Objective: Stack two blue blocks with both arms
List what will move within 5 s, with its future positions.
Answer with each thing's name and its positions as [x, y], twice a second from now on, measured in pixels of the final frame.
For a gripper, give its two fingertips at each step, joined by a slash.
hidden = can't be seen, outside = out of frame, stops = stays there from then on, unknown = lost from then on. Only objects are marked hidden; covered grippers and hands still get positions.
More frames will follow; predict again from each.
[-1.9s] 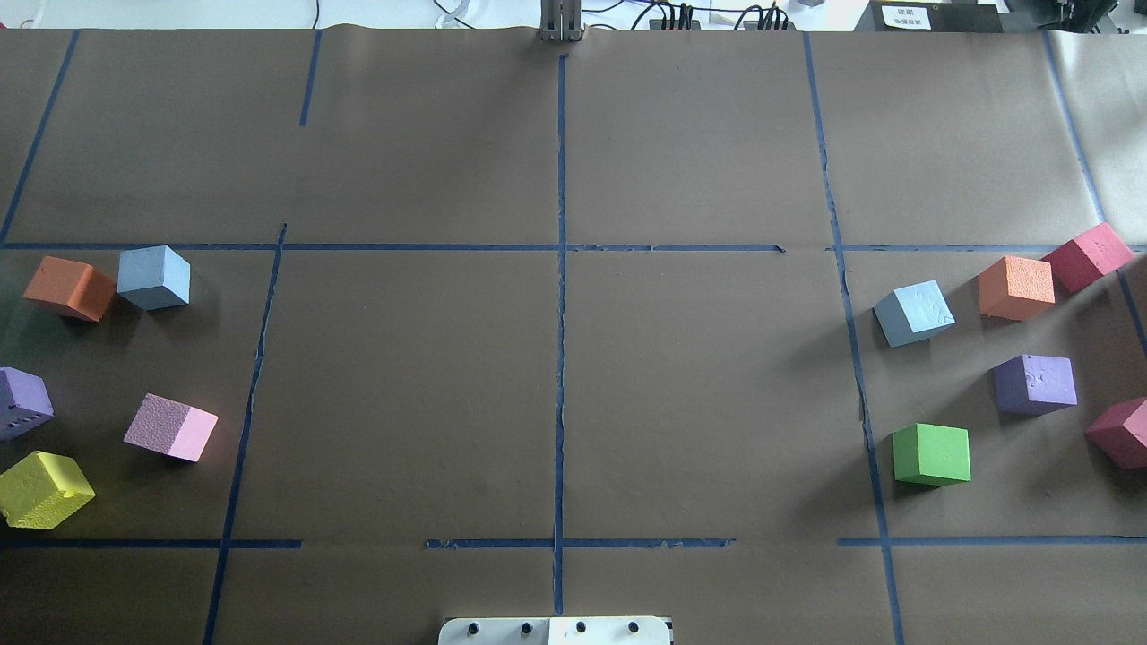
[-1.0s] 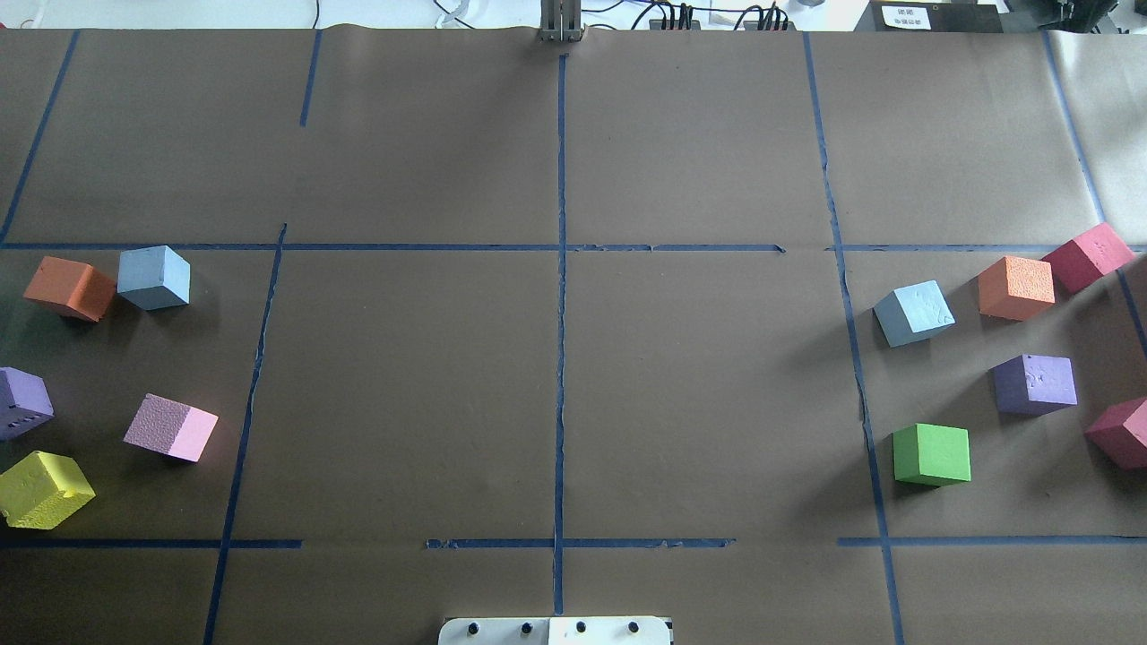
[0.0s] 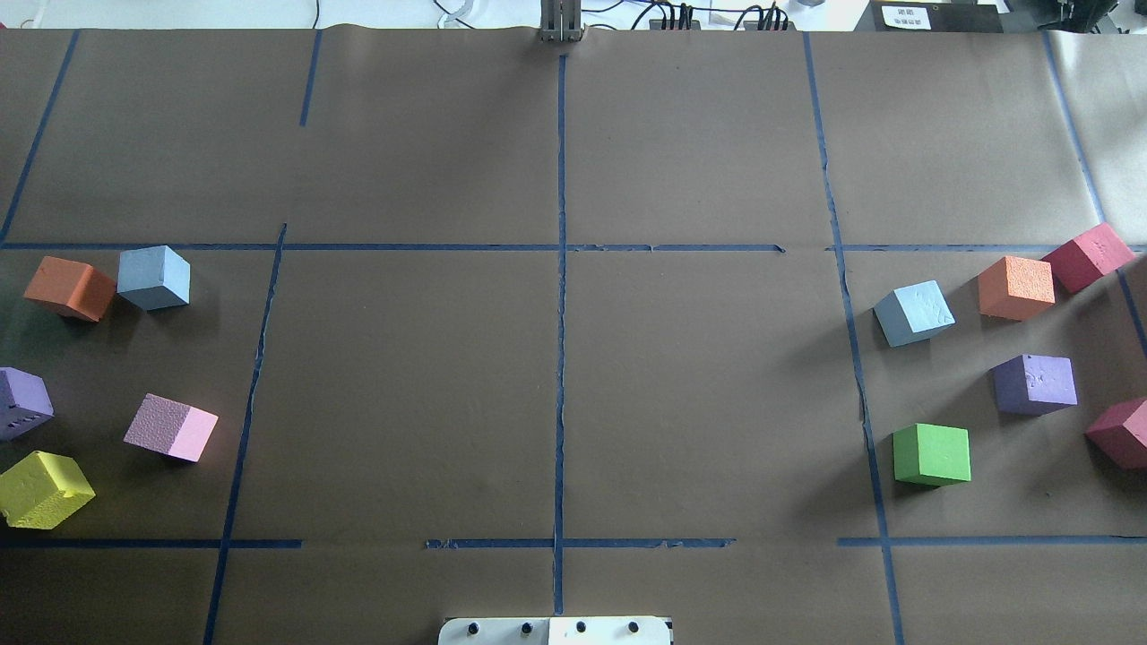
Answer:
light blue block: [914, 314] [914, 314] [914, 314] [914, 314] [914, 314] [914, 314] [913, 314] [908, 299] [827, 298] [686, 316] [554, 333]
robot's right gripper: outside outside [1003, 247]/[1064, 247] [924, 285]/[984, 279] [888, 305]/[948, 295] [870, 321]/[928, 309] [874, 314]/[925, 304] [887, 298]/[924, 292] [792, 277]/[833, 271] [613, 310]/[656, 309] [532, 325]/[573, 327]

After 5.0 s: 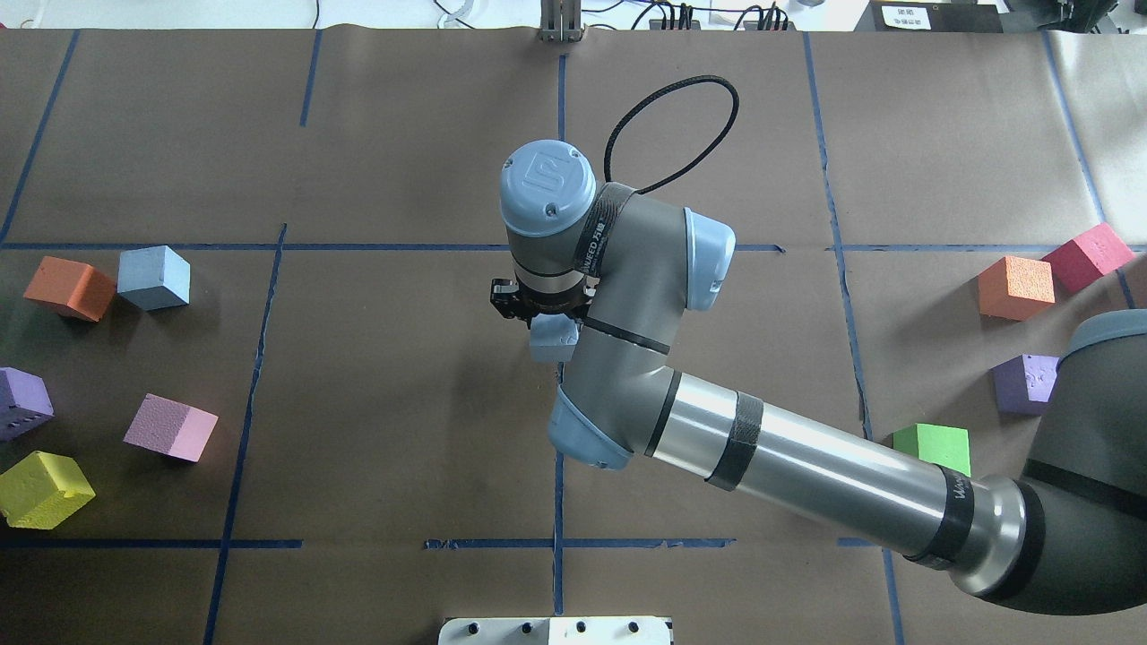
robot's left gripper: outside outside outside outside outside outside outside/[54, 243] [85, 263]/[155, 262] [110, 266]/[178, 265] stops
robot's right gripper: [533, 324]/[575, 326] [529, 328]/[569, 331] [527, 329]/[585, 332] [525, 307]/[592, 312] [558, 235]/[636, 245] [732, 163]/[817, 164] [936, 118]/[1017, 108] [1078, 136]/outside [1118, 153]/outside [1129, 145]/outside [1134, 143]/outside

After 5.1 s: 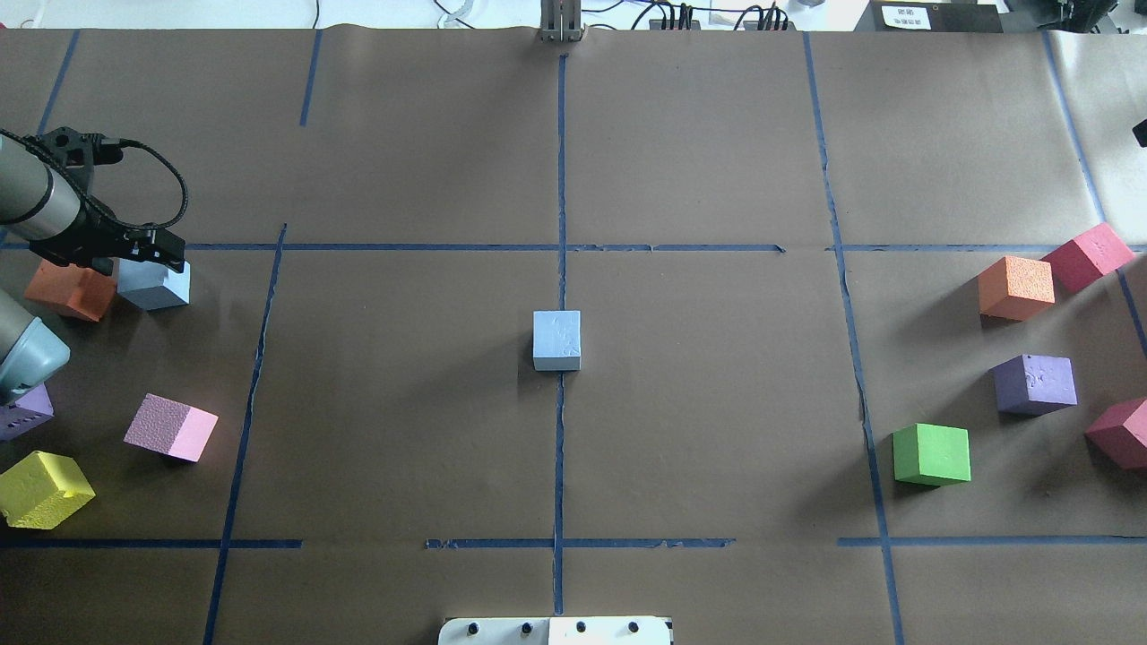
light blue block: [154, 278] [154, 278] [154, 278] [158, 275] [172, 263] [199, 241] [339, 252] [466, 278] [535, 305] [553, 312] [558, 315]
robot's left gripper: [113, 269]/[180, 267] [118, 277]/[185, 275] [124, 286]/[190, 285] [132, 286]/[188, 285] [151, 275]/[190, 274] [204, 232]/[249, 232] [311, 257]/[356, 260] [455, 274]/[499, 276] [520, 312]/[562, 315] [539, 319]/[579, 321] [539, 320]/[579, 323]
robot's right gripper: [1135, 142]/outside [1145, 136]/outside outside outside outside outside outside outside stops

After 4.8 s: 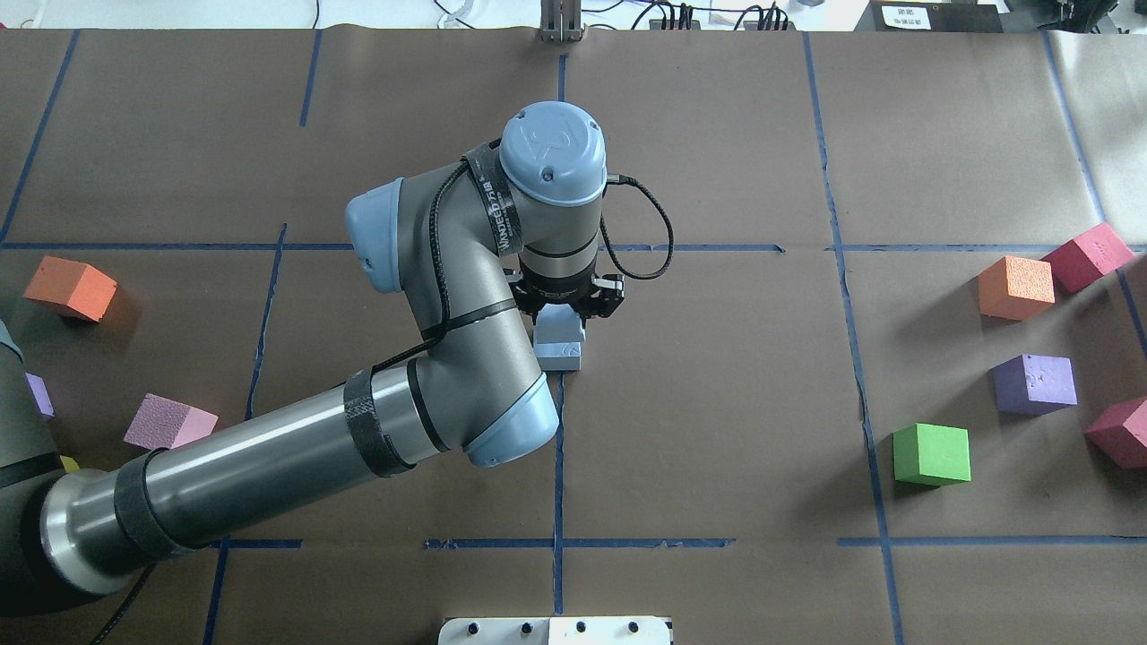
robot's left gripper: [539, 320]/[580, 322] [537, 321]/[577, 323] [520, 317]/[586, 322] [520, 316]/[592, 321] [504, 306]/[583, 311] [361, 289]/[444, 299] [115, 212]/[201, 230] outside outside outside outside

